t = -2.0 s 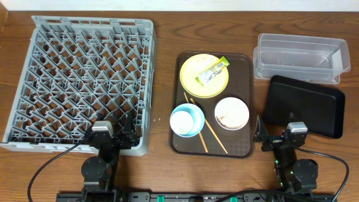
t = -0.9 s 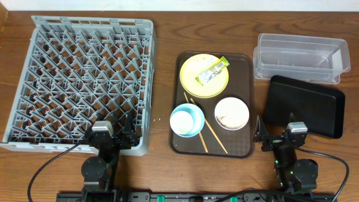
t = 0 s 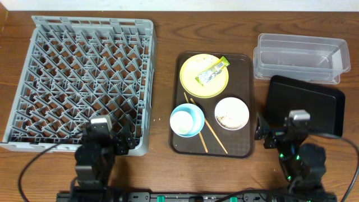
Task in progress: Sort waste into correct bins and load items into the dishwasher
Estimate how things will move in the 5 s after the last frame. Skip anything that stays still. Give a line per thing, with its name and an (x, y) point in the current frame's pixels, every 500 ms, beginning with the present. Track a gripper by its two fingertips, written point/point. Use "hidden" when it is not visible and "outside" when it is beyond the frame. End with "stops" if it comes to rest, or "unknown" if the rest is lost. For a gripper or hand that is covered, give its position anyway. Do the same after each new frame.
green-yellow snack wrapper: (212, 71) (212, 71) (212, 71) (212, 71) (214, 67) (214, 67) (214, 67) (212, 69) (210, 72) (217, 73) (261, 64)
robot's right gripper: (259, 113)/(288, 112) (246, 88)/(274, 88) (218, 75)/(242, 70) (202, 69)/(227, 66) (200, 76)/(221, 78) (211, 78)/(211, 78) (206, 60)/(221, 63) (203, 61)/(220, 67) (205, 63)/(216, 68) (211, 71)/(211, 71) (257, 48)/(257, 48)

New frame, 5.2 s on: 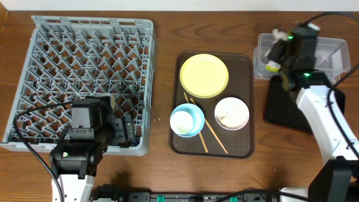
pale pink bowl: (232, 113) (232, 113) (232, 113) (232, 113) (232, 113) (243, 105) (262, 93) (270, 92) (278, 91) (289, 85) (300, 89)
rice leftovers: (231, 116) (231, 116) (231, 116) (231, 116) (231, 116) (242, 108) (262, 97) (272, 100) (283, 103) (288, 106) (290, 108)
robot's right gripper: (283, 44)/(283, 44) (293, 36)/(313, 49) (275, 61)/(302, 72) (221, 113)/(239, 109) (210, 119)/(221, 116) (216, 118)/(216, 118) (251, 88)/(251, 88) (265, 90)/(265, 90) (276, 84)/(276, 84) (293, 77)/(293, 77) (309, 78)/(309, 78)

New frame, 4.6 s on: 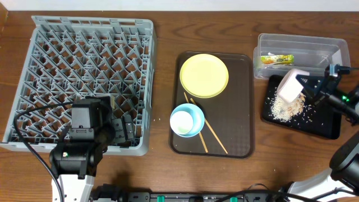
pale pink bowl: (292, 85) (302, 90) (298, 95) (294, 100) (262, 74) (225, 76) (211, 78) stops
white cup: (182, 122) (182, 122) (182, 122) (182, 122) (182, 122) (182, 122) (182, 122) (182, 122) (184, 109) (187, 90) (180, 88)
robot's left gripper: (102, 125)/(130, 122) (102, 125)/(130, 122) (102, 125)/(130, 122) (102, 125)/(130, 122) (102, 125)/(130, 122) (102, 125)/(130, 122) (102, 125)/(130, 121) (102, 125)/(130, 122) (102, 125)/(130, 122) (117, 113)/(143, 111) (162, 86)/(173, 93)
robot's right gripper: (297, 77)/(297, 77) (311, 79)/(311, 79) (313, 78)/(313, 78) (296, 90)/(296, 90) (254, 77)/(254, 77) (196, 78)/(196, 78) (192, 88)/(200, 83) (182, 116)/(193, 108) (190, 118)/(190, 118) (198, 78)/(198, 78) (178, 78)/(178, 78)

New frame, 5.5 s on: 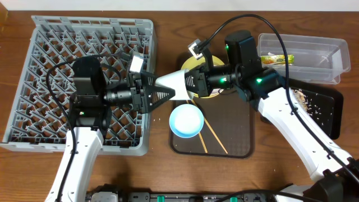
white cup: (174, 86) (177, 88) (174, 81) (134, 97) (105, 109) (97, 115) (96, 115) (96, 115) (96, 115) (96, 115) hidden
robot's left gripper: (170, 80)/(175, 91) (175, 84)/(178, 94) (168, 77)/(173, 85) (122, 100)/(136, 95) (84, 122)/(103, 113) (81, 126)/(104, 115) (99, 104)/(127, 97) (171, 106)/(196, 116) (194, 129)/(199, 132) (191, 104)/(192, 104) (158, 88)/(161, 88)
robot's right gripper: (174, 83)/(174, 83) (174, 86)/(174, 85) (185, 86)/(190, 84) (226, 86)/(235, 86) (243, 91)/(254, 90) (244, 92)/(255, 91) (254, 94)/(267, 94) (267, 96)/(281, 97) stops

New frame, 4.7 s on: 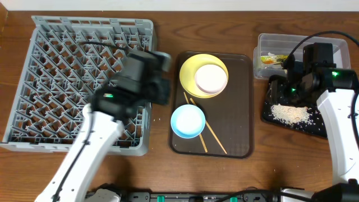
light blue bowl: (188, 121) (188, 121) (186, 120) (181, 114) hidden hidden hidden (116, 78) (117, 84) stops
robot's left gripper: (163, 84)/(164, 84) (170, 99)/(178, 101) (196, 123)/(205, 128) (191, 124)/(192, 124) (184, 97)/(185, 97) (135, 72)/(136, 72) (122, 64)/(122, 64) (105, 74)/(107, 65) (84, 70)/(97, 60) (136, 46)/(164, 47) (188, 65)/(211, 76)
robot's right gripper: (267, 97)/(281, 98) (267, 97)/(281, 99) (267, 97)/(281, 99) (267, 98)/(281, 100) (268, 98)/(281, 100) (268, 99)/(281, 101) (268, 99)/(281, 101) (268, 100)/(281, 102) (269, 101)/(284, 103) (269, 102)/(294, 106) (279, 101)/(308, 110)

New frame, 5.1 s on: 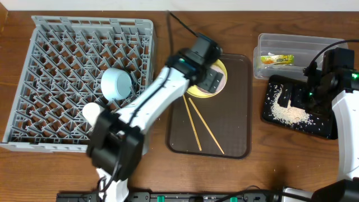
pale pink bowl: (210, 79) hidden (201, 71) (195, 73) (189, 74) (179, 60) hidden (130, 41) (120, 50) (113, 57) (108, 61)
yellow plate: (203, 76) (203, 76) (197, 69) (196, 68) (198, 76) stops
robot's left gripper: (194, 70)/(215, 82) (207, 82)/(223, 96) (200, 82)/(208, 89) (201, 85)/(202, 86) (201, 88)/(202, 89) (196, 70)/(197, 71) (154, 45)/(155, 46) (131, 38)/(131, 37) (108, 46)/(109, 40) (86, 48)/(90, 35) (108, 84)/(131, 71)

